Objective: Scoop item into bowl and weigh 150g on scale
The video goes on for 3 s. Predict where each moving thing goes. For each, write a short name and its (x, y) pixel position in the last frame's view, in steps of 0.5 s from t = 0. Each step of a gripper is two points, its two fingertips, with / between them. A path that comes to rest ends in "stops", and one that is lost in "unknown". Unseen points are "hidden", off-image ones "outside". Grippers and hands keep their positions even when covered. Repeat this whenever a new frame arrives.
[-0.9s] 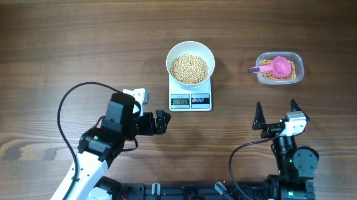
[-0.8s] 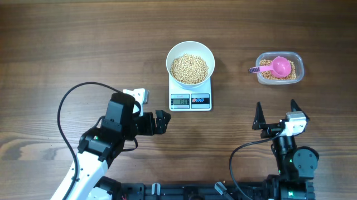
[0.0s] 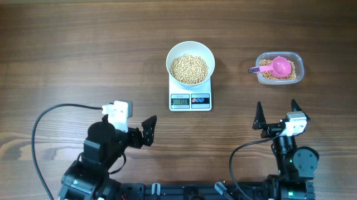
robot's left gripper: (128, 111)/(155, 116) (103, 106)/(131, 107) (99, 101)/(127, 103) (103, 105)/(131, 107) (92, 107)/(121, 105) stops

